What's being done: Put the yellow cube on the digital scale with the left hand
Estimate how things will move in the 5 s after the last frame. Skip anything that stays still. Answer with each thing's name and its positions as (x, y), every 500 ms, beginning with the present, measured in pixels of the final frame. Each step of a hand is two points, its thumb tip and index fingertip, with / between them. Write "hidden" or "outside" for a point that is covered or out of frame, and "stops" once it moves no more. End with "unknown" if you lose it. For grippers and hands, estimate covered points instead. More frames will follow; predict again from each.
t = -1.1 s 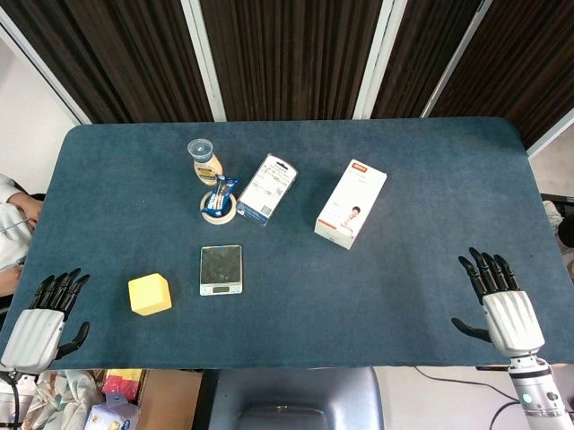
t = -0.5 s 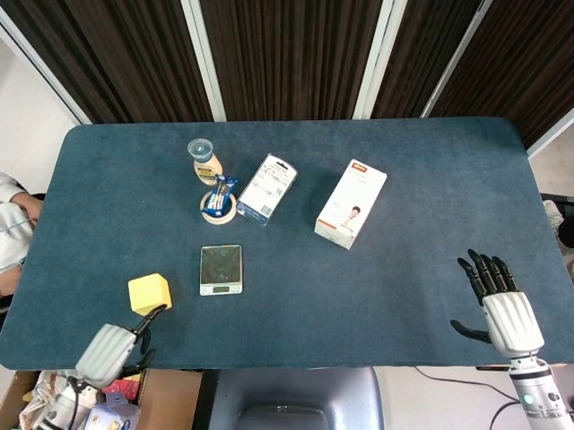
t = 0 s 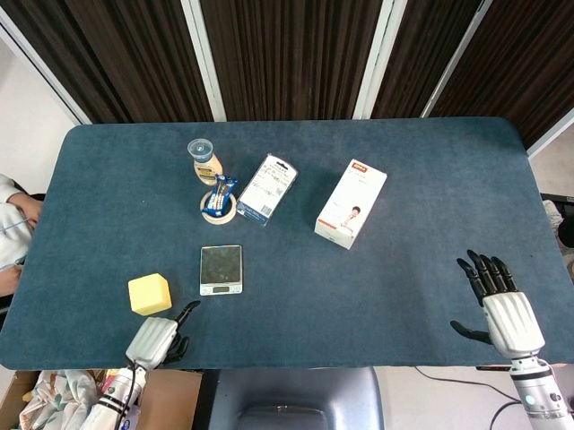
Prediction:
yellow cube: (150, 294) (150, 294) (150, 294) (150, 294) (150, 294) (150, 294) (150, 294) (152, 290) (170, 275) (215, 265) (220, 261)
left robot hand: (187, 338)/(199, 302) (196, 325)/(207, 292) (196, 322)/(205, 290) (195, 323)/(205, 291) (193, 323)/(205, 290) (188, 317)/(198, 282) (175, 308)/(180, 265) (163, 305)/(167, 265) (178, 286)/(181, 261) (223, 277)/(228, 252) (228, 272)/(234, 243)
right robot hand: (451, 322)/(457, 260) (445, 327)/(448, 263) (446, 327)/(448, 264) (447, 327)/(450, 263) (447, 328)/(451, 264) (446, 330)/(448, 266) (444, 333)/(445, 269) stops

